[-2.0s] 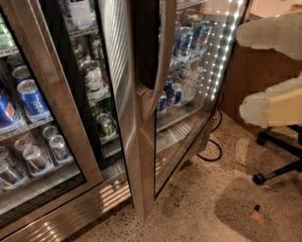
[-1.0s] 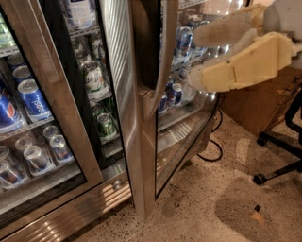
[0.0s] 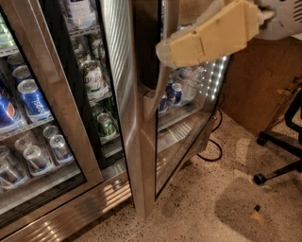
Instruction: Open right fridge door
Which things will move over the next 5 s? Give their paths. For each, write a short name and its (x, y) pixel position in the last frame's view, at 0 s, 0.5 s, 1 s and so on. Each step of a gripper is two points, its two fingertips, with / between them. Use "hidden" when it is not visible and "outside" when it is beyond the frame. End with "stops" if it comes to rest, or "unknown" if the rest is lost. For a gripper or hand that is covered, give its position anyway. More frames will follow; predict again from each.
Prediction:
stainless steel glass fridge door: (170, 85) (168, 85) (167, 84) (166, 84) (168, 85) (172, 87) (174, 87) (176, 88) stops
robot gripper: (158, 52)/(169, 20) (153, 44)/(163, 21) (149, 36)/(157, 22) (145, 31)/(153, 23) (151, 24)/(150, 17) (153, 25)/(154, 19) (157, 27)/(158, 20) (161, 28)/(163, 21) (165, 28)/(167, 22) stops

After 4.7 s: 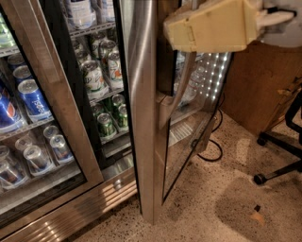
stainless steel glass fridge door: (178, 88) (178, 88) (178, 88) (178, 88) (178, 88) (173, 87) (181, 89) (189, 92) stops
robot gripper: (166, 28)/(168, 22) (167, 28)/(168, 22) (167, 28)/(168, 22) (161, 37)/(167, 22) (156, 45)/(166, 23) (161, 69)/(182, 5) (181, 99)/(212, 0) (194, 120)/(231, 0) (191, 118)/(229, 0) stops

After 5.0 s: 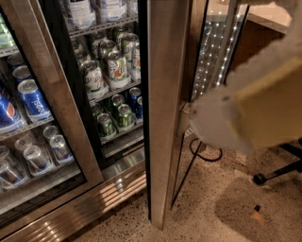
stainless steel glass fridge door: (187, 91) (187, 91) (187, 91) (187, 91) (186, 91) (186, 91) (186, 91) (186, 91) (186, 91) (194, 93) (215, 98)
robot gripper: (191, 119)/(229, 0) (191, 119)/(229, 0) (191, 119)/(229, 0) (180, 104)/(216, 0) (172, 81)/(204, 0) (174, 63)/(198, 8) (184, 44)/(196, 21) (192, 48)/(206, 18) (190, 83)/(222, 0) (216, 104)/(245, 0) outside

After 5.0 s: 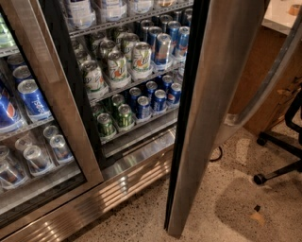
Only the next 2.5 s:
stainless steel glass fridge door: (215, 98) (218, 99) (227, 101) (245, 105) (258, 111) (264, 116)

